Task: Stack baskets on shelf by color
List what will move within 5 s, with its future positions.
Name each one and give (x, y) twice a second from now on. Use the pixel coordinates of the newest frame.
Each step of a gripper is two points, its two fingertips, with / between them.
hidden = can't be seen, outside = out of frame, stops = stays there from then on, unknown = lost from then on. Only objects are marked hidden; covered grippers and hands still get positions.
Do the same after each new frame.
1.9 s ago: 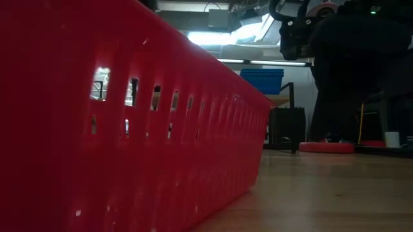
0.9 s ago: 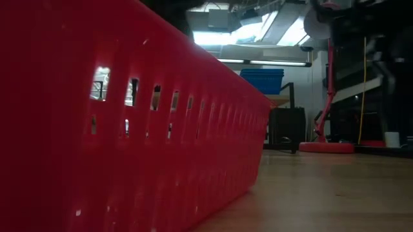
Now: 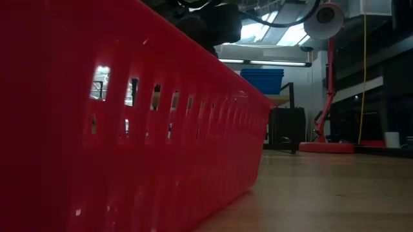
right gripper: (171, 110)/(176, 110) (178, 74)/(183, 73) (185, 38)/(190, 37) (173, 40)/(179, 39) (158, 52)/(162, 51) (145, 63)/(149, 61) (140, 61)/(146, 60) (128, 50)/(137, 48) (123, 42)/(130, 41) outside outside

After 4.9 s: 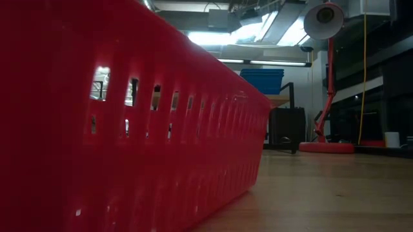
red plastic basket: (123, 116) (123, 116) (125, 105) (127, 95) (129, 84) (177, 36) (205, 28) (208, 58) (208, 58) stops
left gripper: outside outside outside outside outside outside (199, 40)/(201, 38) (205, 67)/(207, 64) stops

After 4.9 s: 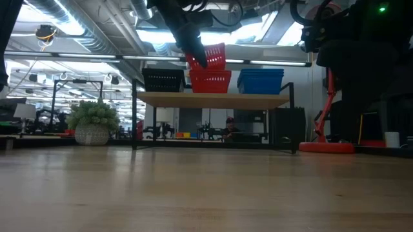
red plastic basket: (206, 60) (208, 66) (209, 72) (210, 77) stops
left gripper: (205, 68)/(207, 66) (204, 63)/(207, 61) (204, 59)/(206, 56) (203, 55)/(206, 52) (183, 47)/(186, 45) (125, 36)/(129, 34) (79, 39)/(82, 37) (77, 54)/(81, 53) (87, 69)/(91, 67) (98, 71)/(101, 66) (98, 72)/(101, 67)
right gripper: (342, 140)/(350, 142) (342, 140)/(350, 142) (343, 140)/(351, 142) (343, 140)/(351, 142) (355, 138)/(363, 140) (377, 135)/(384, 136) (383, 133)/(391, 135) (381, 134)/(389, 136) (368, 134)/(376, 136) (342, 130)/(350, 131) (305, 124)/(312, 125)

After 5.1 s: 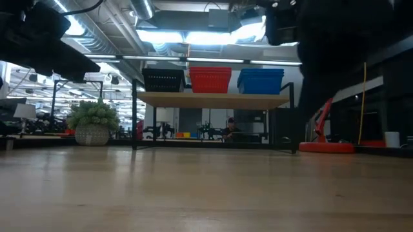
right gripper: (298, 122)/(305, 124) (293, 123)/(300, 125) (291, 117)/(297, 119) (301, 98)/(306, 101) (311, 87)/(316, 92) (321, 83)/(325, 91) (330, 79)/(334, 89) (327, 64)/(330, 67) (327, 59)/(330, 63) stops

